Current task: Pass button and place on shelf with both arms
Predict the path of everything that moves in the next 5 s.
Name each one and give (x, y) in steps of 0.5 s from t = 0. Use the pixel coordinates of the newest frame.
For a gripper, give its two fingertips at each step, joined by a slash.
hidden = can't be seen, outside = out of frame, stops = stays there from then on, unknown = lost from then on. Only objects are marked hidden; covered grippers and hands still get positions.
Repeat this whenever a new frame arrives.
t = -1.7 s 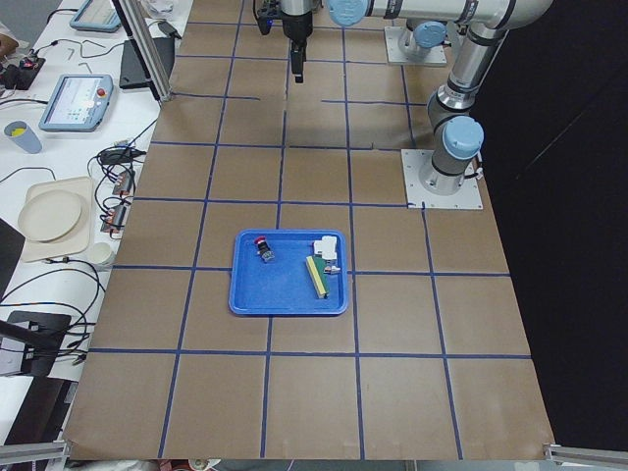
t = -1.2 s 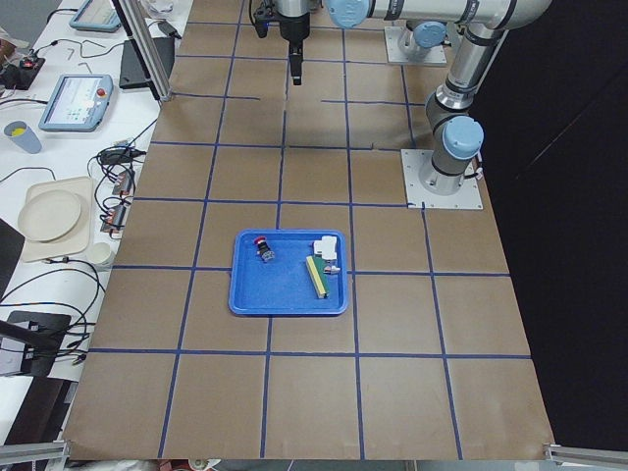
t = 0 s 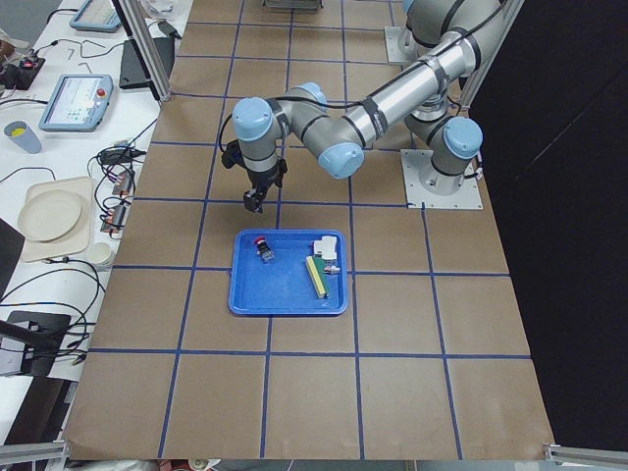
red-capped push button: (264, 249) (264, 249) (264, 249) (264, 249) hidden hidden hidden hidden hidden hidden (298, 152)
robot's left gripper: (261, 210)/(279, 187) (252, 239)/(275, 220) (245, 246)/(271, 231) (244, 257)/(270, 244) (244, 256)/(270, 245) (248, 255)/(274, 244) (253, 262)/(277, 250) (256, 262)/(276, 252) (261, 258)/(272, 252) (269, 228)/(280, 222) (294, 150)/(306, 147)

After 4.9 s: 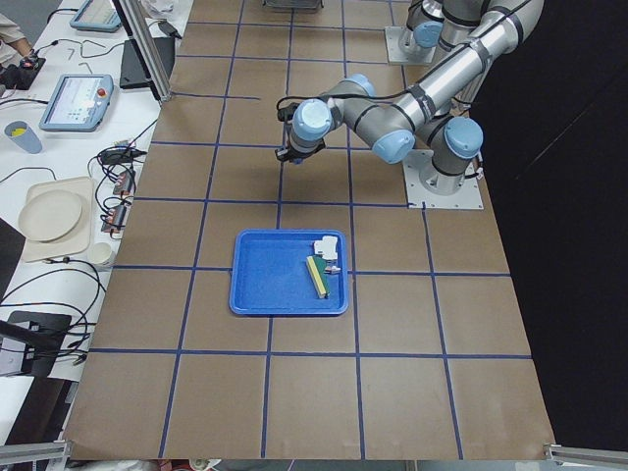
red-capped push button: (297, 157) (303, 122) (308, 88) (309, 62) (307, 42) (305, 28) stops
robot's left gripper: (291, 160)/(302, 156) (304, 105)/(315, 104) (305, 73)/(316, 73) (303, 48)/(315, 49) (300, 35)/(312, 36) (298, 32)/(310, 32) stops
robot's right gripper: outside outside outside outside outside outside/(323, 7) (304, 4)/(329, 10) (305, 6)/(331, 12) (303, 13)/(328, 18) (301, 15)/(326, 19) (294, 8)/(320, 13)

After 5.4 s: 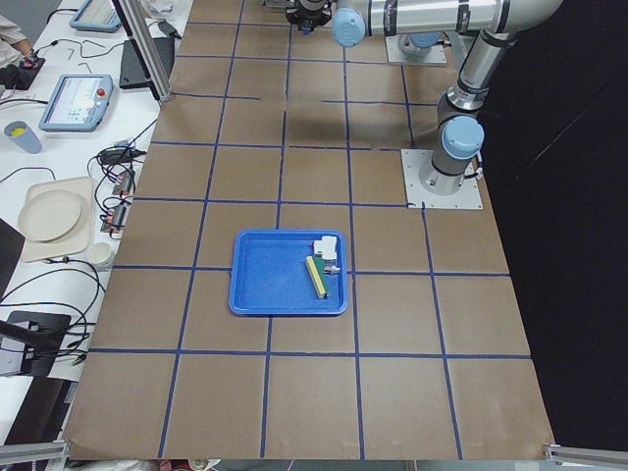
robot's left gripper: (300, 30)/(311, 31) (299, 30)/(311, 30) (300, 30)/(311, 30) (300, 30)/(311, 30) (294, 29)/(318, 30) (284, 45)/(310, 43) (262, 86)/(285, 75) (263, 98)/(280, 80) (271, 101)/(282, 79) (279, 98)/(284, 75) (281, 103)/(283, 81)
robot's right gripper: (295, 13)/(321, 17) (297, 16)/(321, 19) (300, 18)/(318, 20) (303, 18)/(314, 20) (302, 17)/(313, 19) (300, 14)/(311, 16) (302, 3)/(310, 3) outside outside outside outside

